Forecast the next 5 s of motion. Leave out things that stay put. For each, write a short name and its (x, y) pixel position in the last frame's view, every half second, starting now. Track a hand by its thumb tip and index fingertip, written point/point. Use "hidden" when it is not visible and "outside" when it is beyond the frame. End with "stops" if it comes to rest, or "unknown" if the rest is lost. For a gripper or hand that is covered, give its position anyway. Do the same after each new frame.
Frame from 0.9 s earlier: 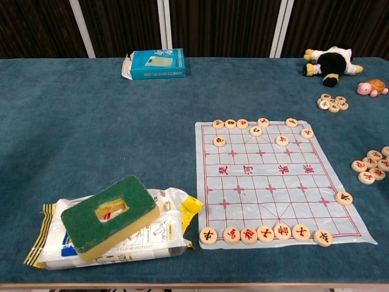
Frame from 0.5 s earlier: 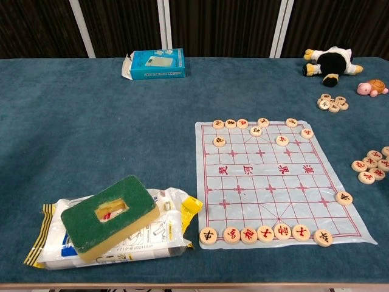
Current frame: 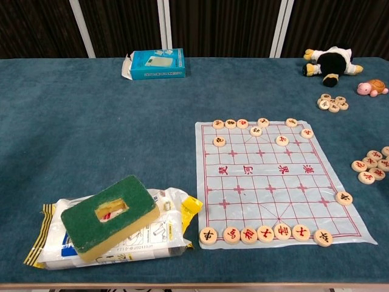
right robot hand: outside outside outside outside (302, 134)/(290, 106) (291, 145)/(283, 126) (284, 146)/(278, 130) (280, 147)/(276, 133) (277, 147)/(274, 134) (279, 146)/(276, 134) (279, 146)/(277, 134)

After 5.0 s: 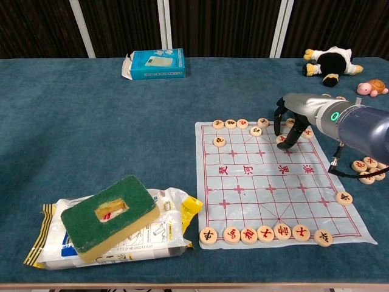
round wooden xiangqi piece with red character: (283, 141) (283, 139) (282, 140) (283, 134) (293, 134) (297, 138) stops
right robot hand: (279, 146)/(277, 134) (280, 145)/(278, 134) (278, 145)/(277, 134) (280, 140)/(278, 129) (289, 141)/(288, 130) (292, 144)/(292, 133) (294, 145)/(293, 134) (294, 144)/(292, 133) (292, 136)/(288, 124) (308, 115)/(295, 93) outside

